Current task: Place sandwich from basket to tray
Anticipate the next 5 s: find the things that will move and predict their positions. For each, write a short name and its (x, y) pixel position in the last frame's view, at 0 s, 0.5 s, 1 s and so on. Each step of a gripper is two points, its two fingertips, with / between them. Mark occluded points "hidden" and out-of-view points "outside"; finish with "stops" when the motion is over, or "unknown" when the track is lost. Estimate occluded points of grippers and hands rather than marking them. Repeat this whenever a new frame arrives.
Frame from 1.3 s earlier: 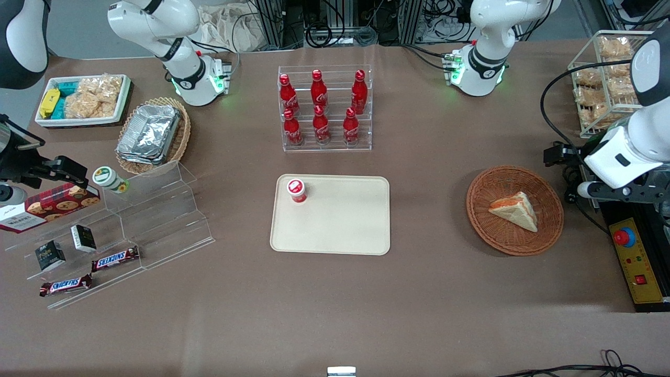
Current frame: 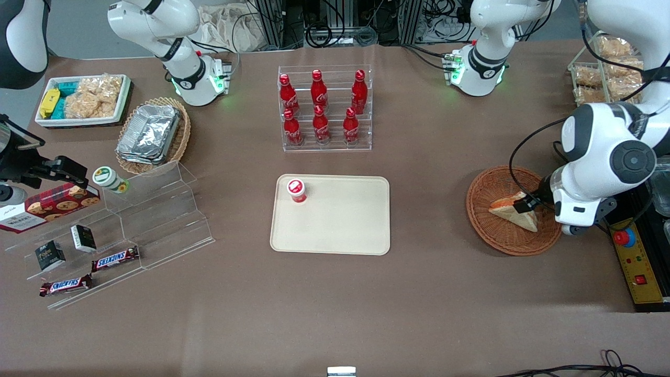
wrapped triangular sandwich: (516, 210) (516, 210) (516, 210) (515, 209) (513, 208) (512, 207) (423, 211) hidden hidden hidden hidden
gripper: (521, 209)/(546, 190) (517, 214)/(535, 193) (522, 214)/(538, 191) (516, 219)/(525, 202) (534, 214)/(540, 206) (512, 208)/(518, 203) (408, 212)/(415, 210) (373, 224)/(379, 224) (365, 227)/(377, 227) (360, 226)/(389, 224) (402, 215)/(434, 210)

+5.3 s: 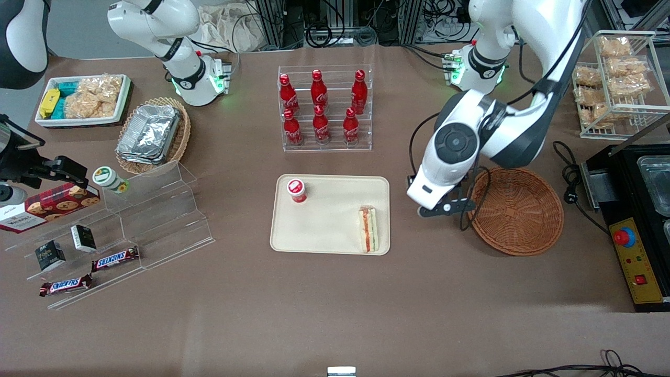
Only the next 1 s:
gripper: (418, 191)/(450, 186) (453, 173)/(488, 168) (514, 169)/(553, 166)

